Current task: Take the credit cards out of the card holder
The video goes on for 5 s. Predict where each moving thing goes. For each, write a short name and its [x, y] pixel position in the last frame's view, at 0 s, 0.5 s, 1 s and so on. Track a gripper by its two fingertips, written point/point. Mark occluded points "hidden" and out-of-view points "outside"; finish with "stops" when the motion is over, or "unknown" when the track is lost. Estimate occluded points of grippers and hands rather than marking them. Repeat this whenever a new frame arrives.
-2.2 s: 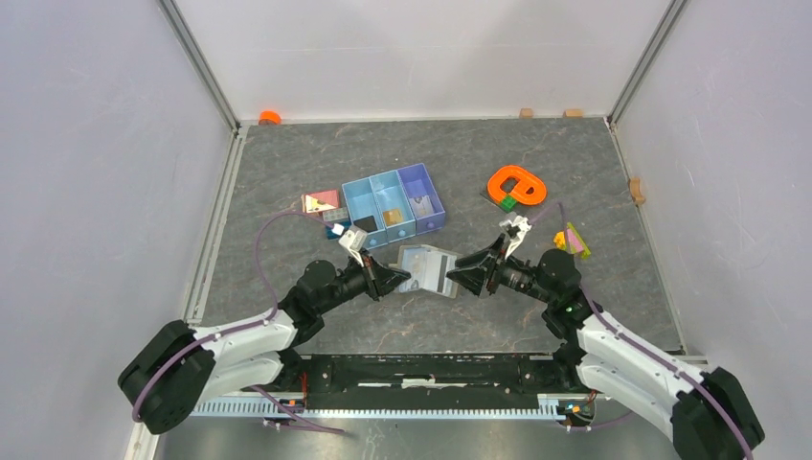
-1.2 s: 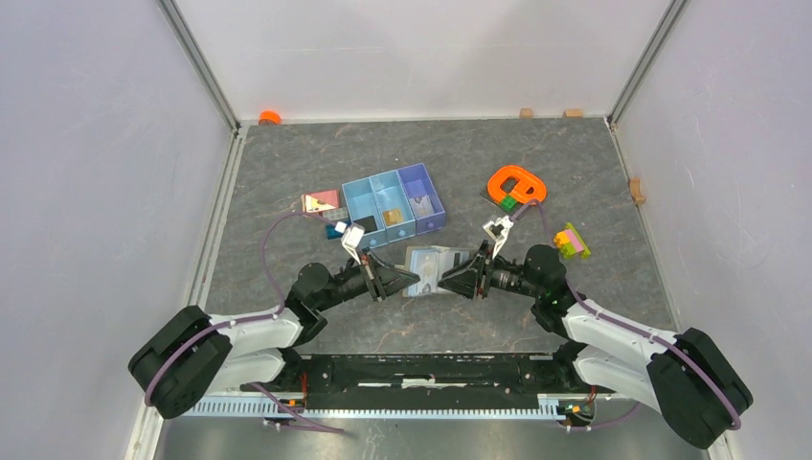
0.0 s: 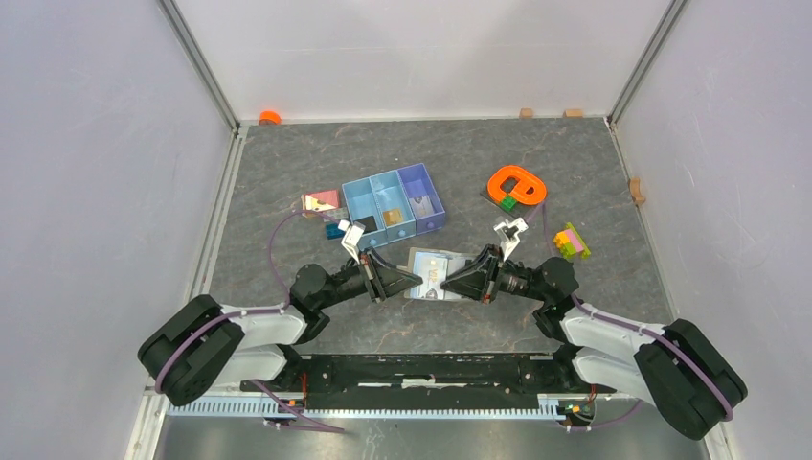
grey card holder with clear sleeves: [439, 274] [436, 272] [431, 267] [421, 265] [413, 266] [409, 267] [404, 268] stops
white printed credit card: [433, 276] [435, 274] [439, 269] [441, 268] [437, 256] [429, 232] [420, 208] [417, 198] [421, 188] [424, 191] [423, 203]
white card with black stripe: [454, 276] [453, 274] hidden [429, 266] [426, 266] [420, 267] [415, 268] stops
robot's left gripper: [421, 277]/[421, 277] [412, 271]/[412, 271] [410, 270]/[410, 270] [401, 267]/[401, 267] [393, 266]/[393, 266] [388, 270]/[388, 270] stops
robot's right gripper: [441, 284]/[441, 282] [443, 279]/[443, 279] [446, 276]/[446, 276] [451, 273]/[451, 273] [450, 269]/[450, 269] [437, 225]/[437, 225] [431, 208]/[431, 208] [425, 197]/[425, 197] [433, 181]/[433, 181] [432, 191]/[432, 191] [430, 193]/[433, 193]

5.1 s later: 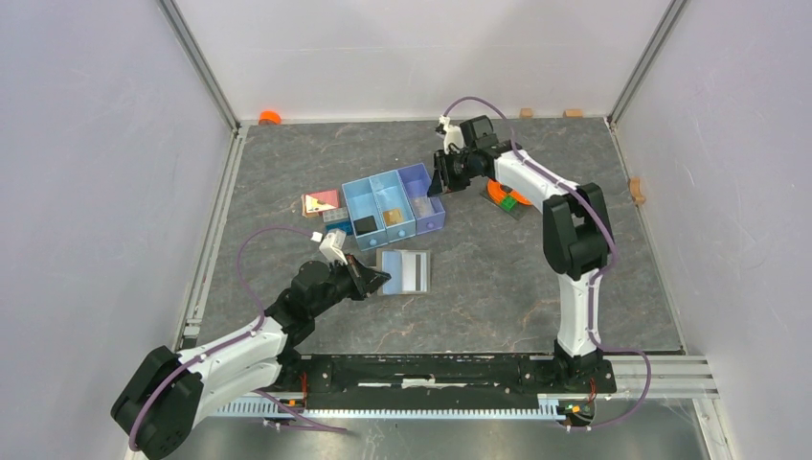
grey card holder with clear sleeves: [403, 272] [403, 273] [401, 268] [404, 262] [412, 265] [416, 270] [417, 271] [426, 266] stops
white card with black stripe: [414, 272] [415, 273] [412, 266] [416, 260] [427, 263] [431, 268] [431, 269] [440, 266] stops
robot's left gripper: [387, 274]/[387, 274] [388, 276]/[388, 276] [386, 272]/[386, 272] [386, 268]/[386, 268] [393, 271]/[393, 271] [395, 274]/[395, 274] [387, 270]/[389, 270] [367, 263]/[373, 265] [406, 288]/[410, 290] [434, 279]/[436, 280] [422, 263]/[428, 264]
robot's right gripper: [431, 194]/[436, 193] [443, 225]/[457, 219] [452, 262]/[476, 249] [442, 269]/[459, 251] [439, 272]/[450, 255] [441, 271]/[443, 266] [442, 269]/[442, 269] [453, 266]/[453, 266] stops

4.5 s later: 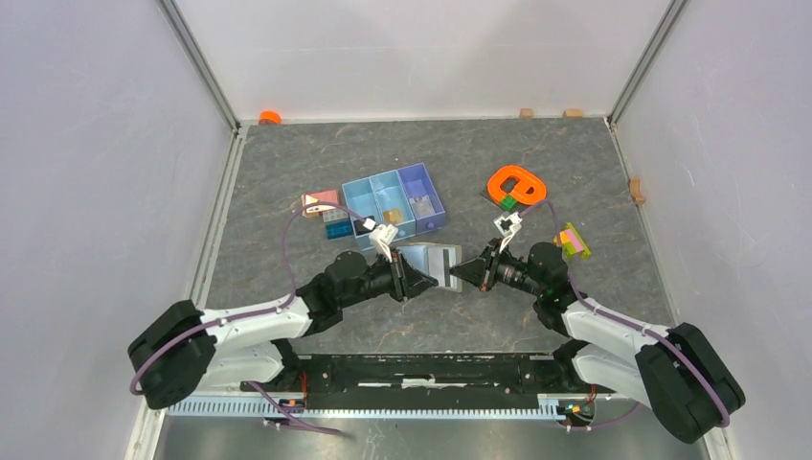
robot's left gripper: [434, 279]/[437, 280] [422, 263]/[428, 264] [423, 263]/[426, 264] [428, 266]/[428, 266] [429, 268]/[429, 268] [424, 269]/[424, 269] [419, 268]/[422, 270] [421, 269]/[425, 271] [426, 268]/[429, 269] [420, 264]/[422, 267] [417, 270]/[421, 272]

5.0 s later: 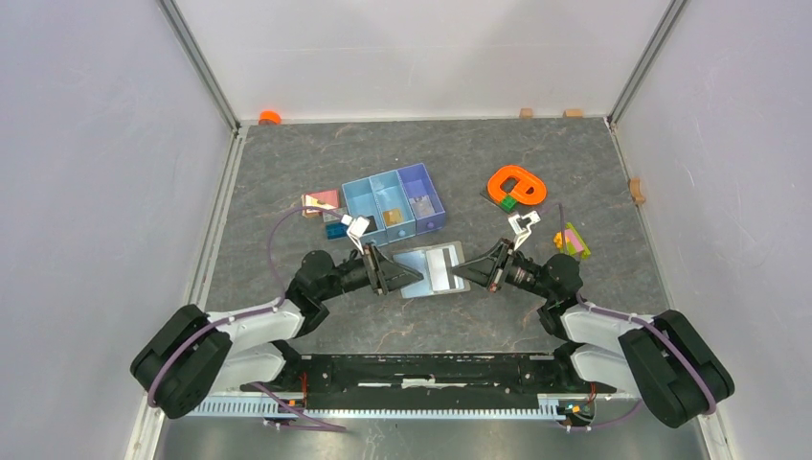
grey card holder with clear sleeves: [430, 269] [433, 268] [434, 267] [434, 267] [435, 267] [436, 267] [436, 268] [434, 270] [434, 271] [442, 264] [461, 250]
white card with black stripe: [440, 269] [441, 267] [443, 266] [443, 265] [443, 265] [444, 265] [444, 266] [442, 268] [441, 269] [436, 265] [425, 254]
robot's left gripper: [419, 272]/[422, 274] [427, 272]/[430, 274] [434, 270]/[437, 272] [435, 269]/[435, 269] [427, 267]/[427, 267] [431, 271]/[433, 272] [437, 270]/[438, 271] [434, 270]/[435, 272] [438, 272]/[438, 272] [434, 269]/[434, 269] [419, 260]/[419, 260]
robot's right gripper: [452, 267]/[452, 267] [452, 267]/[452, 267] [452, 266]/[452, 266] [454, 265]/[454, 265] [455, 265]/[455, 265] [455, 267]/[455, 267] [455, 264]/[455, 264] [454, 265]/[454, 265] [452, 268]/[452, 268] [460, 263]/[460, 263] [481, 250]/[481, 250]

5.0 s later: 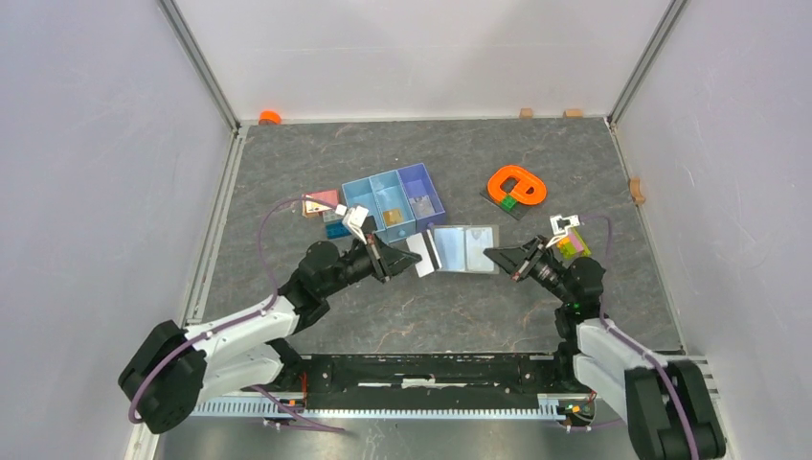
grey card holder with clear sleeves: [463, 249] [485, 243] [491, 240] [489, 240] [488, 240] [480, 245] [474, 246] [472, 245] [469, 244] [464, 244] [461, 248]
white card with black stripe: [424, 253] [421, 210] [422, 193] [422, 199] [422, 204] stops
robot's left gripper: [419, 255]/[419, 255] [418, 209]/[418, 209] [424, 194]/[424, 194] [421, 199]/[424, 198] [411, 193]/[420, 190] [417, 215]/[442, 212] [401, 234]/[431, 239] [402, 246]/[429, 250] [408, 243]/[431, 248] [421, 249]/[439, 256] [429, 248]/[442, 257]
robot's right gripper: [487, 248]/[487, 248] [508, 243]/[508, 243] [507, 243]/[507, 243] [507, 242]/[507, 242] [505, 242]/[505, 242] [498, 247]/[498, 247] [494, 249]/[494, 249] [494, 245]/[494, 245] [493, 246]/[493, 246] [489, 245]/[489, 245] [486, 248]/[486, 248]

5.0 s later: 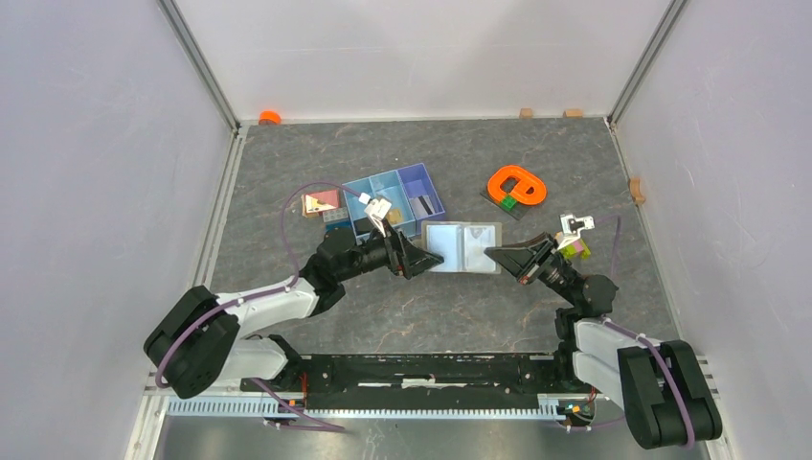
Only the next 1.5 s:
robot's left gripper: [429, 248]/[442, 257] [436, 253]/[438, 254] [434, 256]/[434, 256] [429, 245]/[429, 245]
robot's right gripper: [487, 247]/[487, 247] [479, 253]/[479, 253] [475, 258]/[477, 255] [473, 262]/[478, 254]

